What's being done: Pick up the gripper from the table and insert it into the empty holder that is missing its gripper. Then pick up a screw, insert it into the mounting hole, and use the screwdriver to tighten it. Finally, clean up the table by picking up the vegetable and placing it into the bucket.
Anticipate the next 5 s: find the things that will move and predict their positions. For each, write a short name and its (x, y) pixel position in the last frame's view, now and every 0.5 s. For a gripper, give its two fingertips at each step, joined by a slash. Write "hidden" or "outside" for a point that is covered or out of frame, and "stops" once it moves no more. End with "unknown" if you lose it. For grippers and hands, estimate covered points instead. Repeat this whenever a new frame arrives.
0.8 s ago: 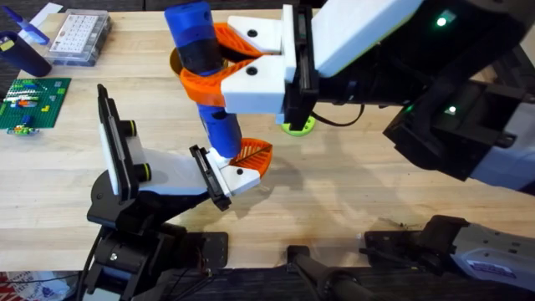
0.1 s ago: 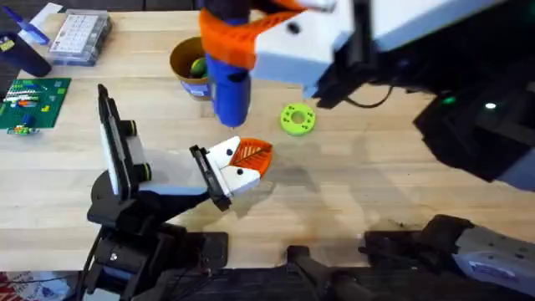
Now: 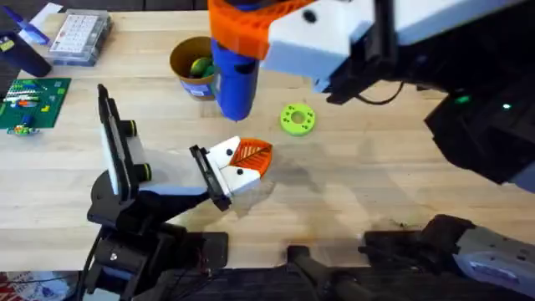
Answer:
blue electric screwdriver: (235, 36) (238, 35) (234, 50) (223, 58) (213, 65) (204, 71) (203, 70) (203, 64) (206, 64) (209, 65) (210, 72)
right gripper: (210, 8)/(219, 0) (212, 7)/(222, 0) (209, 37)/(217, 4) (198, 49)/(206, 16) (187, 61)/(195, 27) (179, 70)/(186, 36) (177, 69)/(185, 36) (175, 63)/(184, 28) (179, 63)/(187, 28) (184, 65)/(191, 30) (185, 71)/(193, 38)

